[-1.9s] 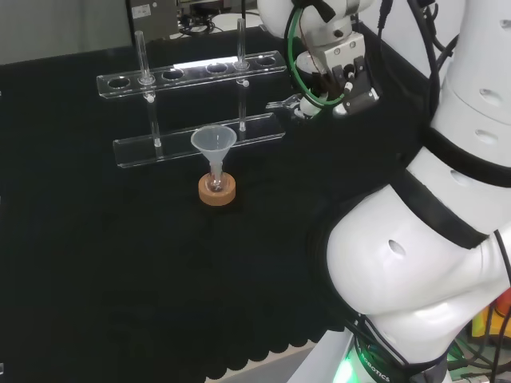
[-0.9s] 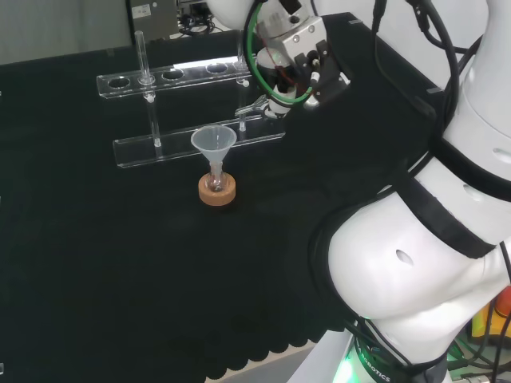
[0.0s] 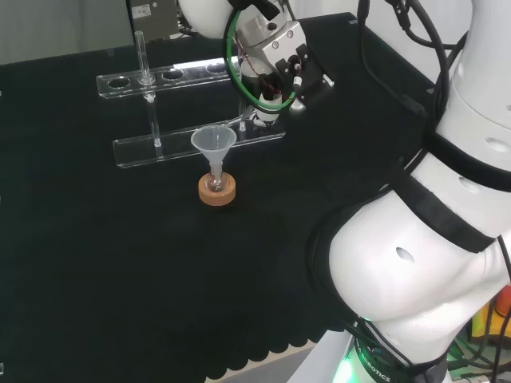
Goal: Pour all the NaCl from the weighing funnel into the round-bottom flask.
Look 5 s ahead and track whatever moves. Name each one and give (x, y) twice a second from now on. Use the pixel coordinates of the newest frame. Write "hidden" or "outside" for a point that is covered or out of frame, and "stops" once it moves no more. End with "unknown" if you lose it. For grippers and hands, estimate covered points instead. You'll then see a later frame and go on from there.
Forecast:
clear glass weighing funnel: (243, 118) (240, 119) (236, 119) (236, 120) (236, 121) (235, 124) (234, 124) (233, 124) (230, 124) stops
robot's hand: (266, 118) (265, 119) (258, 119) (268, 117) (261, 119) (259, 119) (258, 118) (257, 116) (253, 115) (252, 114) (252, 111)

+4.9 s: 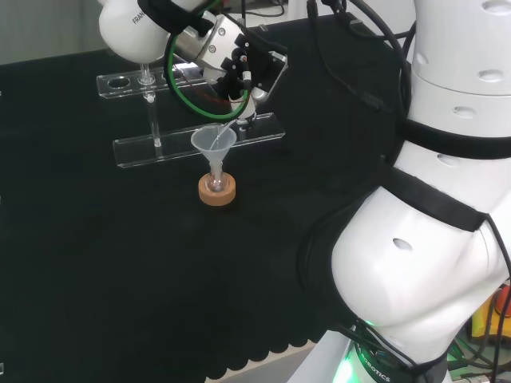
robot's hand: (252, 112) (252, 111) (250, 111) (251, 110) (249, 110) (244, 110) (244, 109) (242, 112) (242, 110) (240, 107) (239, 106)

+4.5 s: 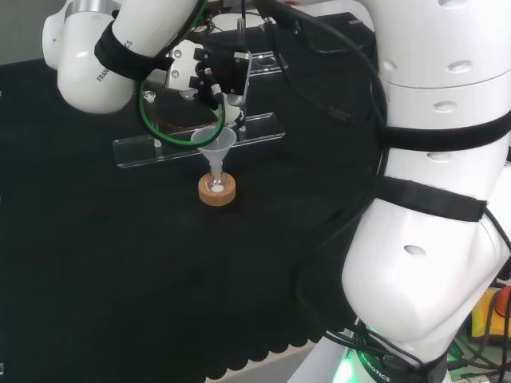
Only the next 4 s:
clear glass weighing funnel: (220, 126) (220, 125) (220, 125) (220, 124) (220, 124) (220, 122) (221, 115) (224, 109) (233, 100)
robot's hand: (240, 107) (239, 106) (240, 106) (238, 104) (238, 102) (237, 101) (237, 97) (242, 94) (252, 90)

